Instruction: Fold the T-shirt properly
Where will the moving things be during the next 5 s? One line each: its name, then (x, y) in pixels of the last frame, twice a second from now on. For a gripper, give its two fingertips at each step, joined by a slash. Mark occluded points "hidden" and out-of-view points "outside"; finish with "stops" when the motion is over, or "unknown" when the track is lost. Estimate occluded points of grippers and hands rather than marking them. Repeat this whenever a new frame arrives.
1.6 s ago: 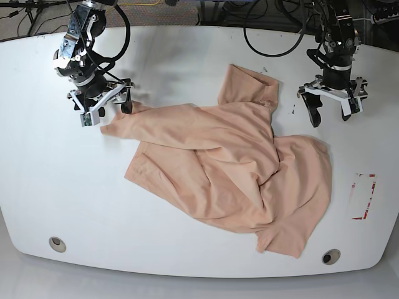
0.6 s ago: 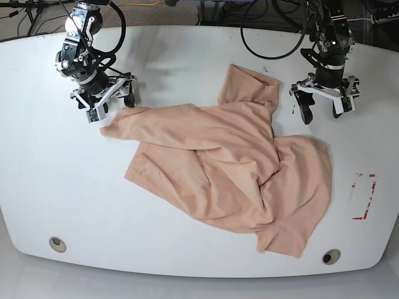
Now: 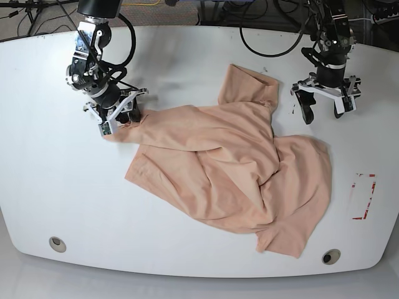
peach T-shirt: (238, 163) (236, 161) (234, 159) (233, 158) (232, 158) (232, 158) (232, 158) (232, 157) (232, 157) (234, 158) (236, 159)
robot's left gripper: (338, 119)/(312, 124) (337, 120)/(311, 125) (328, 122)/(302, 126) (314, 126)/(290, 130) (309, 141)/(285, 146) (302, 149)/(278, 153) (298, 149)/(279, 152) (296, 150)/(285, 152) (292, 151)/(290, 152) (308, 157)/(306, 157) (323, 181)/(321, 181)
robot's right gripper: (139, 117)/(130, 118) (132, 112)/(131, 112) (140, 119)/(139, 119) (132, 108)/(131, 108) (130, 107)/(129, 107) stops

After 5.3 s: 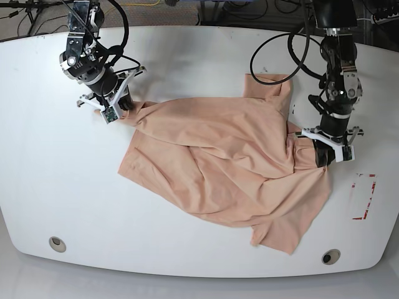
peach T-shirt: (236, 159) (237, 156) (238, 154) stops
robot's left gripper: (325, 167)/(323, 167) (325, 156)/(323, 157) (335, 173)/(333, 174) (332, 164)/(328, 164) (332, 171)/(310, 171) (348, 168)/(323, 167) (351, 158)/(324, 157) (350, 161)/(324, 159) (359, 152)/(332, 150) stops
robot's right gripper: (131, 108)/(130, 109) (131, 107)/(130, 107) (128, 110)/(127, 110) (133, 100)/(120, 106) (136, 101)/(113, 111) (138, 106)/(110, 118) (148, 98)/(121, 109) (147, 100)/(120, 111) (146, 114)/(118, 124) (145, 120)/(116, 131) (146, 151)/(119, 159)

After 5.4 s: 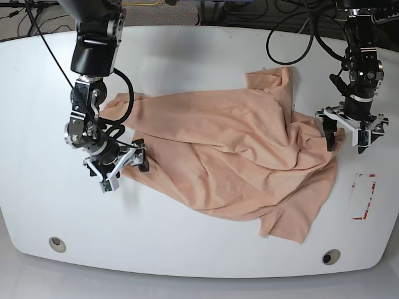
peach T-shirt: (238, 151) (238, 151) (238, 151) (238, 151) (238, 150) (238, 149) (237, 148) (236, 148) (233, 148) (227, 148) (221, 149)
robot's left gripper: (359, 154)/(333, 152) (359, 154)/(333, 152) (359, 154)/(333, 152) (359, 153)/(333, 152) (363, 159)/(331, 157) (384, 175)/(351, 182) (366, 164)/(337, 171) (348, 164)/(320, 170) (319, 174)/(303, 173) (300, 179)/(300, 179) (305, 223)/(304, 223)
robot's right gripper: (144, 172)/(120, 176) (137, 172)/(114, 174) (151, 173)/(128, 175) (143, 171)/(139, 171) (140, 166)/(139, 166) (141, 163)/(140, 163) (142, 159)/(141, 159) (141, 158)/(141, 159) (140, 153)/(139, 154) (140, 145)/(139, 146) (121, 170)/(120, 170)

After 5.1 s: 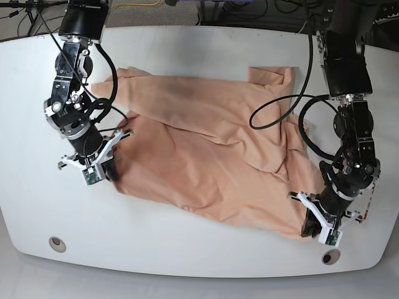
peach T-shirt: (220, 149) (218, 203) (221, 263) (215, 274) (229, 230) (219, 179) (214, 153) (215, 147) (216, 143) stops
robot's left gripper: (306, 234)/(305, 234) (327, 285)/(326, 285) outside outside (349, 287)/(348, 287) (352, 198)/(351, 198) (350, 154)/(349, 153) (351, 140)/(350, 140) (361, 135)/(332, 121) (376, 142)/(347, 130) (390, 149)/(360, 140)
robot's right gripper: (116, 178)/(115, 178) (95, 231)/(94, 232) (68, 284)/(67, 284) (45, 292)/(44, 293) (63, 222)/(62, 223) (82, 146)/(81, 146) (97, 114)/(96, 115) (107, 108)/(106, 108) (123, 97)/(102, 101) (119, 118)/(91, 123) (130, 157)/(104, 163)

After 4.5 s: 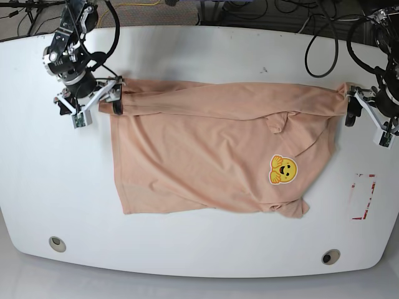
peach T-shirt: (218, 141) (218, 141) (218, 141) (216, 141) (206, 137) (196, 134) (191, 128) (189, 124) stops
robot's left gripper: (376, 142)/(347, 130) (390, 149)/(360, 140) (398, 147)/(369, 140) (398, 147)/(370, 140) (398, 147)/(369, 140) (388, 146)/(359, 138) (351, 136)/(322, 126) (332, 127)/(304, 116) (334, 128)/(306, 117) stops
robot's right gripper: (119, 118)/(91, 123) (130, 157)/(104, 163) (138, 181)/(115, 185) (144, 181)/(122, 184) (133, 180)/(127, 180) (105, 157)/(105, 157) (96, 127)/(95, 127) (104, 114)/(93, 115) (121, 162)/(91, 168) (148, 185)/(122, 192) (175, 182)/(149, 189)

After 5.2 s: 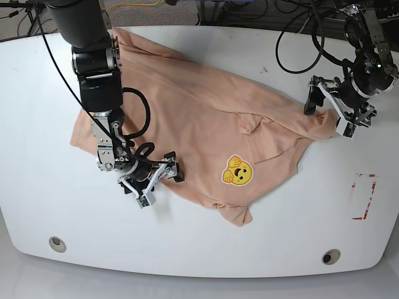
peach T-shirt: (188, 123) (188, 123) (188, 124) (188, 124) (187, 124) (185, 124) (182, 123) (184, 130) (193, 173) (208, 231) (229, 265)
robot's left gripper: (336, 128)/(307, 117) (339, 125)/(311, 115) (336, 116)/(310, 108) (331, 115)/(306, 110) (323, 128)/(299, 125) (314, 134)/(303, 134) (302, 136)/(302, 136) (310, 180)/(309, 180) (332, 242)/(331, 242) outside outside
robot's right gripper: (181, 181)/(155, 189) (186, 180)/(160, 187) (173, 181)/(167, 182) (170, 179)/(169, 180) (169, 179)/(168, 179) (170, 178)/(169, 179) (167, 173)/(166, 173) (158, 189)/(157, 190) (136, 227)/(135, 228) (112, 290)/(111, 290) (110, 297)/(109, 297)

